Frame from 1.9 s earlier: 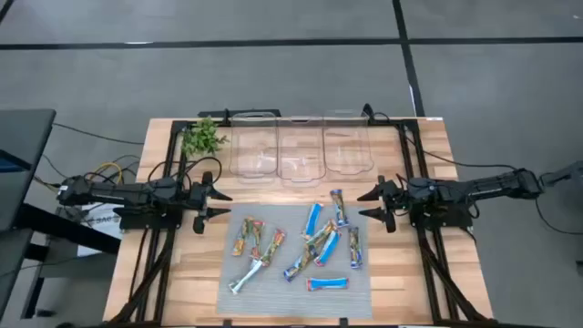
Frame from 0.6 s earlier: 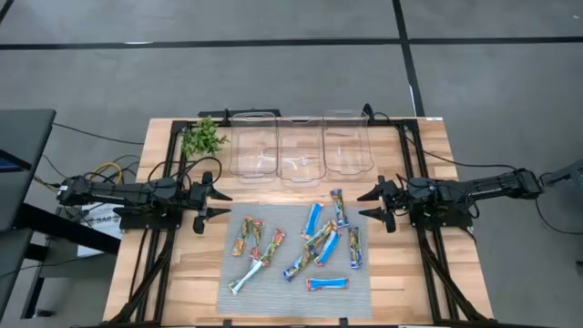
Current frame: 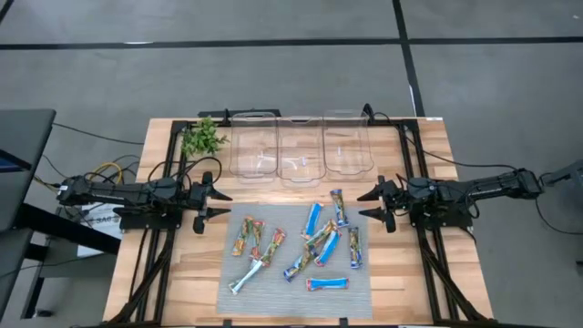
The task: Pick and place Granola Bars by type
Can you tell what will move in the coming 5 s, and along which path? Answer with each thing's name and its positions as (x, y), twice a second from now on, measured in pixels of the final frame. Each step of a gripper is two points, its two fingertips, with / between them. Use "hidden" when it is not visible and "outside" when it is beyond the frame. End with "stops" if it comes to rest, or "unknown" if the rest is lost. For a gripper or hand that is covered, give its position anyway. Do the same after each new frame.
green and orange granola bar: (242, 236) (242, 236) (242, 236) (242, 236) (242, 236) hidden hidden (242, 236) (246, 223) (251, 206) (253, 185)
robot's left gripper: (233, 200)/(231, 210) (233, 201)/(231, 210) (233, 203)/(232, 203) (222, 203)/(225, 204) (234, 217)/(240, 222) (237, 234)/(243, 240) (240, 233)/(246, 239) (244, 235)/(244, 235) (244, 237)/(244, 237) (252, 219)/(252, 219) (253, 190)/(253, 190)

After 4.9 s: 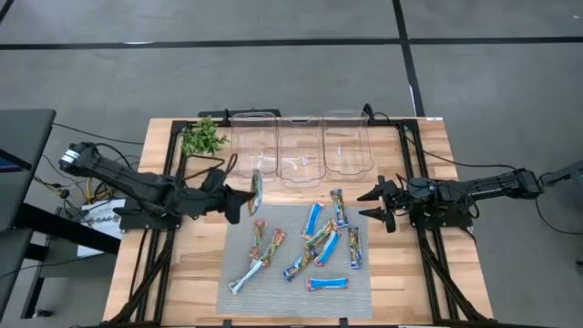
green and orange granola bar: (255, 192) (247, 156) (247, 139) (258, 151) (261, 161) stops
robot's left gripper: (254, 193)/(254, 193) (250, 160)/(250, 160) (247, 138)/(247, 138) (256, 157)/(256, 157) (257, 156)/(261, 160) (263, 147)/(268, 152) (264, 203)/(262, 211) (253, 237)/(250, 244) (253, 259)/(254, 265) (242, 269)/(246, 275) (246, 274)/(250, 281)

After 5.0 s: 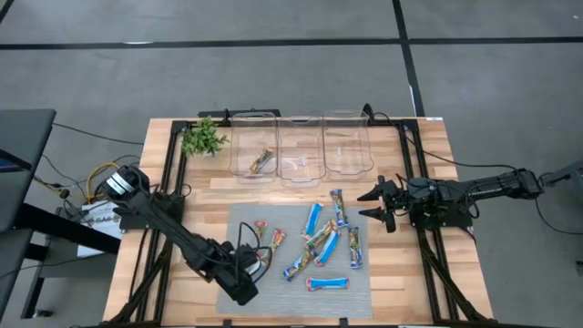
white and green granola bar: (246, 276) (248, 276) (251, 277) (252, 277) (256, 268) (257, 238) (254, 198) (248, 149) (245, 120) hidden (265, 151)
robot's left gripper: (246, 274)/(250, 281) (246, 275)/(249, 282) (247, 277)/(250, 283) (250, 281)/(251, 283) (260, 273)/(261, 276) (264, 240)/(265, 242) (265, 197)/(266, 199) (252, 131)/(254, 132) (250, 129)/(251, 130) (261, 148)/(263, 150) (259, 147)/(265, 152)

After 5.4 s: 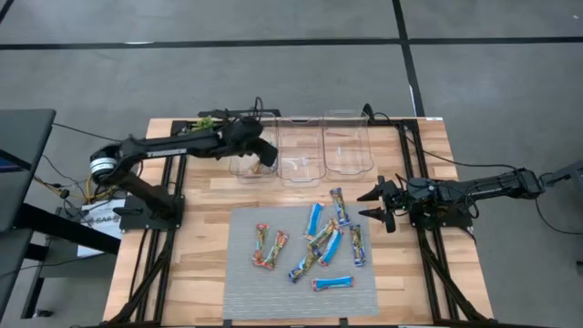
red and green granola bar: (260, 243) (260, 243) (260, 243) (260, 243) (261, 242) (262, 242) (261, 242) (261, 242) (265, 242) (274, 223) (284, 211)
robot's left gripper: (264, 140)/(271, 144) (266, 154)/(271, 162) (258, 198)/(257, 210) (253, 218)/(253, 229) (255, 234)/(261, 239) (255, 244)/(264, 248) (257, 240)/(265, 244) (257, 241)/(264, 246) (264, 243)/(265, 244) (278, 222)/(280, 224) (287, 206)/(288, 209)

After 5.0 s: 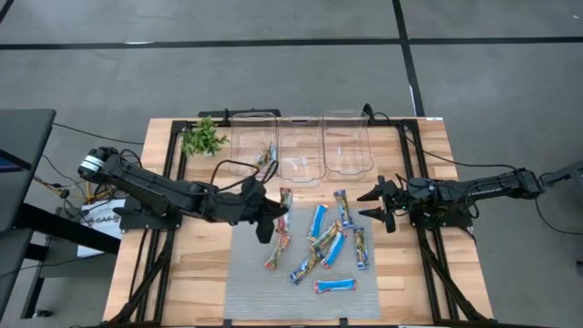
red and green granola bar: (284, 211) (287, 192) (281, 135) (297, 139) (301, 149) (301, 155) (302, 161) (302, 167) stops
robot's left gripper: (287, 206)/(288, 209) (289, 186)/(291, 188) (280, 130)/(281, 131) (298, 135)/(300, 136) (304, 149)/(305, 153) (302, 146)/(305, 155) (307, 146)/(310, 154) (285, 180)/(286, 189) (262, 210)/(262, 218) (255, 240)/(258, 244) (268, 249)/(273, 254)

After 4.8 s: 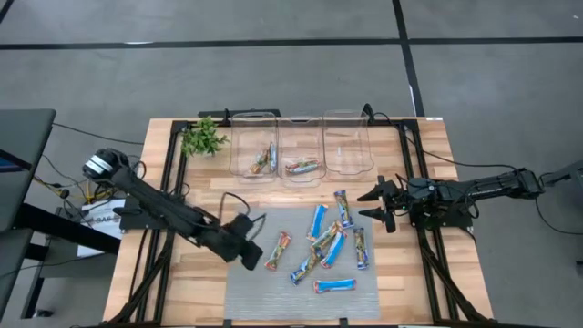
red and green granola bar: (278, 251) (278, 251) (278, 251) (276, 249) (281, 248) (288, 248) (316, 228) (337, 202) (326, 158) (298, 144) (297, 150)
robot's left gripper: (259, 249)/(263, 253) (278, 252)/(283, 257) (278, 245)/(285, 252) (277, 250)/(284, 256) (276, 248)/(282, 253) (285, 251)/(286, 252) (327, 219)/(329, 220) (338, 204)/(339, 205) (327, 154)/(329, 154) (299, 142)/(301, 144) (303, 149)/(304, 150)

